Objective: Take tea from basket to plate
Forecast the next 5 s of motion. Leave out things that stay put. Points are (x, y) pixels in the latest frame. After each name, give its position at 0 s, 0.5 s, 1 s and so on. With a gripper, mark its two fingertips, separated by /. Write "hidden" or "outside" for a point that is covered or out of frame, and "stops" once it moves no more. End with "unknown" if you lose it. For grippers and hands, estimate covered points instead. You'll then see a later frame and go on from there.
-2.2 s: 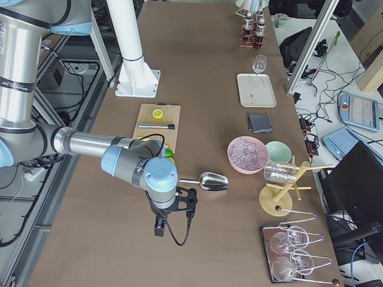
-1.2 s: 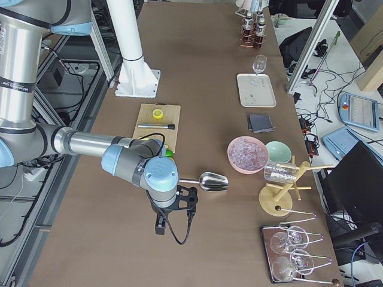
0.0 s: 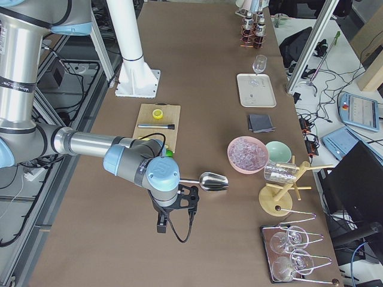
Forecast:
copper wire bottle basket: (253, 32) (253, 32) (253, 32) (253, 32) (253, 32) (253, 32) (253, 32) (252, 30) (252, 28) (249, 28) (245, 28)

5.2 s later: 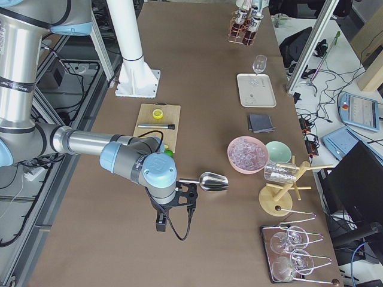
tea bottle: (251, 30) (242, 41) (227, 52) (213, 63) (210, 67) (207, 72) (207, 75) (207, 78) stops
copper wire bottle basket: (244, 28) (234, 39) (219, 49) (204, 59) (201, 63) (198, 66) (198, 70) (198, 72) stops
robot's left gripper: outside (242, 2)/(239, 2) (224, 16)/(221, 16) (214, 24)/(210, 25) (210, 28)/(206, 28) (207, 33)/(203, 33) (205, 37)/(201, 37) (206, 40)/(203, 40) stops
robot's right gripper: (167, 201)/(164, 225) (167, 201)/(163, 225) (166, 202)/(162, 226) (164, 202)/(160, 226) (173, 188)/(169, 210) (191, 161)/(188, 181) (204, 141)/(200, 159) (218, 107)/(211, 122) (217, 75)/(208, 86) (213, 61)/(205, 71) (214, 57)/(206, 66)

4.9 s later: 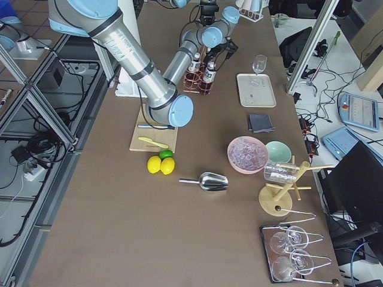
tea bottle: (208, 78) (207, 78) (207, 78) (207, 78) (208, 74) (208, 70) (216, 70) (232, 74) (249, 79) (253, 81) (254, 82)
copper wire bottle basket: (199, 74) (198, 74) (198, 74) (198, 74) (198, 74) (198, 74) (202, 72) (210, 69) (218, 66) (220, 56) (221, 45)
robot's left gripper: (208, 42)/(204, 42) (208, 42)/(204, 42) (208, 42)/(204, 42) (207, 42)/(204, 42) (207, 42)/(204, 42) (207, 42)/(204, 42) (207, 43)/(204, 43) (208, 41)/(205, 41) (216, 30)/(212, 30) (222, 20)/(219, 20) (229, 3)/(226, 4)
robot's right gripper: (213, 57)/(205, 66) (214, 59)/(206, 67) (214, 62)/(207, 69) (212, 63)/(207, 69) (210, 64)/(207, 68) (212, 62)/(209, 65) (211, 47)/(208, 50) (226, 45)/(223, 48) (251, 60)/(248, 64) (262, 68)/(259, 72) (260, 71)/(258, 75)

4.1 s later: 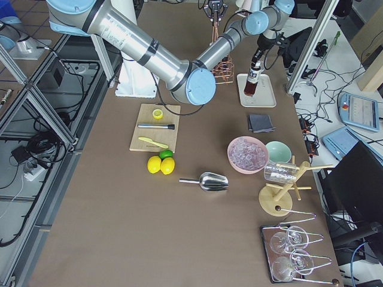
copper wire bottle basket: (220, 65) (220, 54) (221, 43) (223, 33) (230, 30) (237, 27) (245, 26) (252, 26) (257, 29) stops
robot's left gripper: (217, 28)/(213, 28) (224, 17)/(220, 17) (230, 0)/(227, 1) outside outside outside outside outside outside stops
robot's right gripper: (255, 63)/(252, 66) (262, 69)/(260, 73) (259, 71)/(257, 75) (257, 71)/(255, 75) (256, 73)/(254, 76) (258, 66)/(254, 76) (254, 56)/(250, 67) (241, 76)/(241, 87) (226, 118)/(230, 132) (219, 161)/(224, 179) (208, 205)/(211, 229)

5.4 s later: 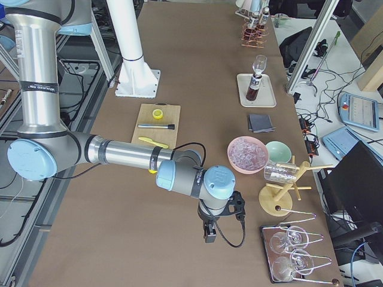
robot's left gripper: outside outside outside/(263, 1) outside/(261, 1) outside outside outside outside outside outside outside
robot's right gripper: (203, 212)/(206, 236) (204, 206)/(208, 229) (204, 197)/(209, 219) (201, 198)/(206, 220) (200, 199)/(205, 220) (199, 197)/(204, 219) (198, 197)/(203, 219) (199, 194)/(205, 216) stops

